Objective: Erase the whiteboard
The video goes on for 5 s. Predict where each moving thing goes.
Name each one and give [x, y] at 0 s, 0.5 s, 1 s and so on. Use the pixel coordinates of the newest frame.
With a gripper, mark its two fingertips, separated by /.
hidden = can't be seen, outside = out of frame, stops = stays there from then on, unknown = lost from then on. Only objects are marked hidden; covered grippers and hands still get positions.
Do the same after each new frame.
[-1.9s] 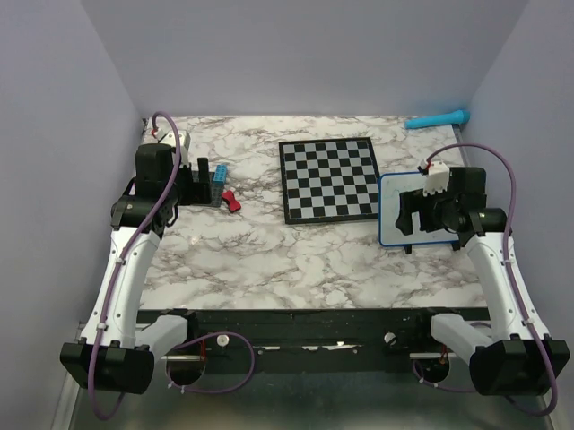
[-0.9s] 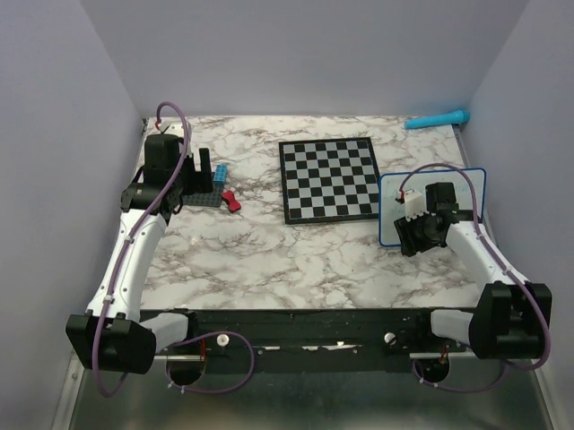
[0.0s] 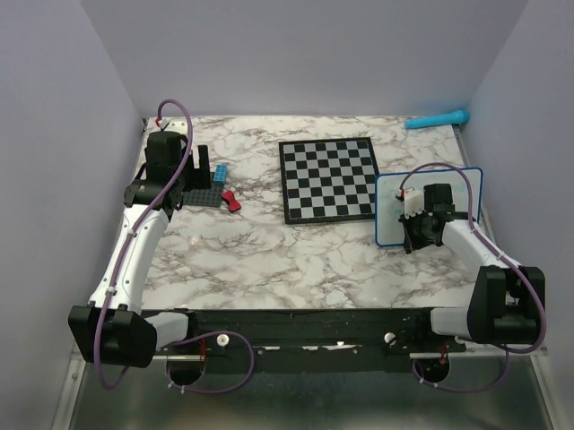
blue-framed whiteboard: [429, 207] [416, 215] [408, 215] [408, 216] [408, 217] [410, 219] [407, 220] [395, 221] [376, 223] [345, 229] [317, 231]
robot's left gripper: [171, 176]/[203, 175] [169, 175]/[202, 174] [188, 176]/[219, 181] [279, 200]/[293, 224] [316, 198]/[325, 224] [327, 187]/[335, 213] [313, 163]/[326, 185] [285, 130]/[307, 151] [263, 139]/[286, 155] [234, 140]/[261, 153] [210, 155]/[236, 165]
robot's right gripper: [407, 244]/[407, 244] [402, 255]/[402, 255] [395, 256]/[395, 256] [395, 257]/[395, 257] [399, 258]/[399, 258] [399, 261]/[399, 261] [398, 262]/[398, 262] [387, 260]/[387, 260] [366, 263]/[366, 263] [343, 274]/[343, 274] [320, 271]/[320, 271]

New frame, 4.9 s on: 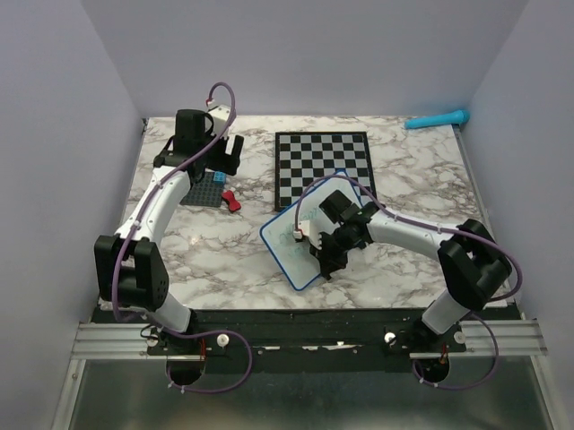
blue-framed whiteboard: [318, 231] [304, 231] stops
red bone-shaped eraser: [231, 201] [231, 201] [231, 201] [231, 201] [231, 201] [231, 201] [231, 203] [233, 166] [255, 162] [263, 170] [270, 177]
robot's left gripper: [213, 153]/[239, 163] [202, 165]/[229, 175] [202, 181]/[229, 189] [206, 192]/[231, 193] [223, 187]/[240, 187] [223, 191]/[238, 189] [226, 199]/[238, 197] [231, 166]/[231, 166] [261, 145]/[261, 145] [267, 153]/[267, 153] [275, 160]/[275, 160]
robot's right gripper: [322, 272]/[322, 272] [316, 270]/[316, 270] [322, 283]/[319, 273] [325, 277]/[324, 247] [338, 252]/[347, 224] [337, 229]/[351, 203] [335, 222]/[350, 198] [331, 191]/[348, 167] [288, 179]/[307, 146] [280, 195]/[292, 165] [271, 199]/[283, 171]

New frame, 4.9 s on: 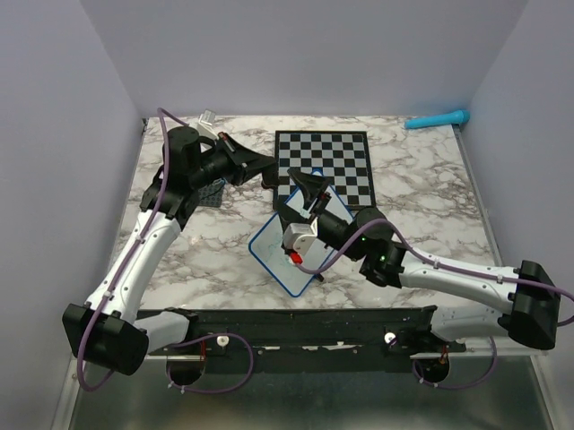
red bone-shaped eraser: [269, 176] [271, 178] [291, 165] [312, 171] [301, 213] [303, 214] [306, 211] [303, 218] [299, 225] hidden hidden
robot's left gripper: [273, 160]/[273, 160] [279, 163]/[279, 163] [255, 168]/[269, 154] [257, 167]/[265, 184] [287, 184]/[286, 206] [295, 202]/[292, 218] [295, 207]/[295, 207] [296, 214]/[296, 214] [294, 221]/[294, 221] stops
robot's right gripper: [273, 200]/[287, 170] [268, 192]/[272, 181] [284, 170]/[284, 170] [324, 174]/[324, 174] [310, 208]/[310, 208] [311, 207]/[311, 207] [319, 219]/[332, 183] [334, 233]/[336, 190] [307, 239]/[303, 216] [301, 232]/[298, 210] [300, 232]/[297, 215]

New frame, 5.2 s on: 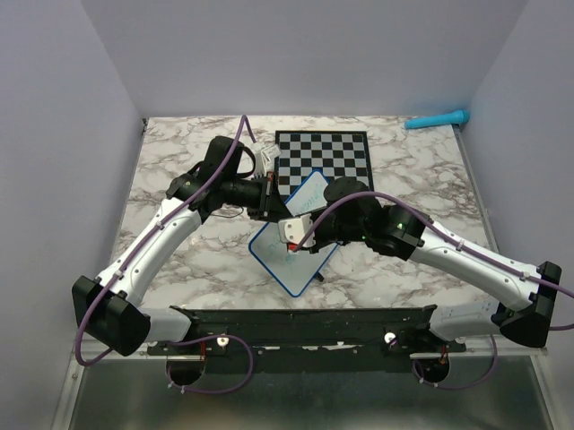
red bone-shaped eraser: hidden hidden [308, 234] [289, 246] [271, 249] [265, 248] [279, 265] [279, 259] [280, 253] [281, 249] [281, 234]
robot's left gripper: [296, 221]/[296, 221] [268, 200]/[281, 195] [251, 212]/[261, 212] [269, 223]/[272, 223] stops
robot's right gripper: [300, 229]/[298, 220] [305, 226]/[305, 226] [309, 235]/[309, 235] [290, 246]/[290, 246] [273, 252]/[273, 252] [267, 245]/[267, 245] [285, 265]/[285, 265] [275, 253]/[275, 253] [289, 256]/[289, 256] [282, 243]/[282, 243] [285, 234]/[285, 234]

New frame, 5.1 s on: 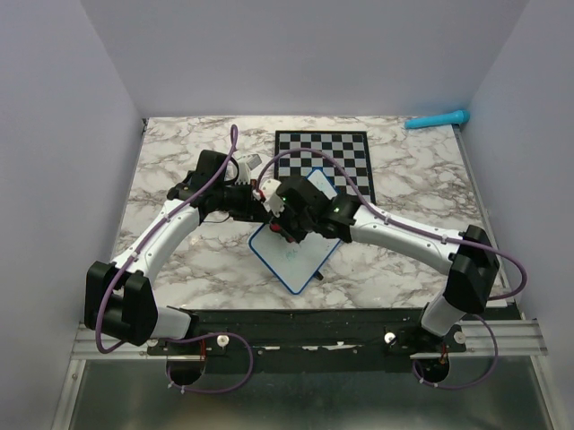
red bone-shaped eraser: [282, 232] [284, 238] [283, 238] [291, 240] [293, 230] [295, 222] [301, 228] [302, 229] [302, 221] [313, 223] [300, 213]
robot's right gripper: [285, 230]/[285, 230] [293, 247]/[293, 247] [284, 235]/[284, 235] [298, 230]/[298, 230] [307, 236]/[307, 236] [295, 220]/[295, 220] [306, 234]/[306, 234] [294, 234]/[294, 234] [306, 228]/[306, 228] [318, 224]/[318, 224] [301, 213]/[301, 213]

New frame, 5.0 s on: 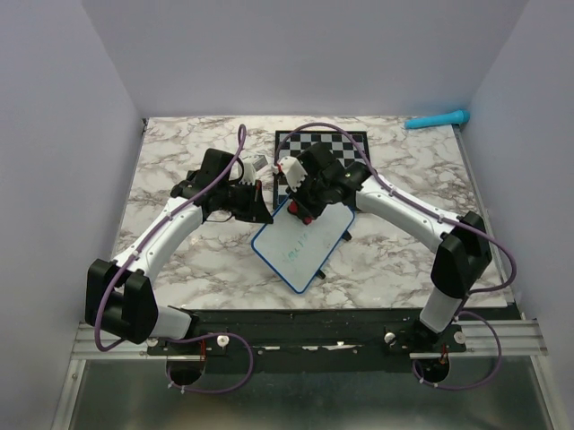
red bone-shaped eraser: [300, 213] [308, 220] [320, 213] [323, 216] [323, 218] [323, 207] [324, 197] [327, 193] [323, 180] [330, 198] [318, 241]
robot's right gripper: [301, 214]/[301, 214] [311, 220]/[311, 220] [321, 212]/[321, 212] [310, 196]/[310, 196] [324, 217]/[324, 217] [324, 202]/[324, 202] [321, 186]/[321, 186] [336, 204]/[336, 204] [323, 180]/[323, 180] [332, 202]/[332, 202] [317, 247]/[317, 247]

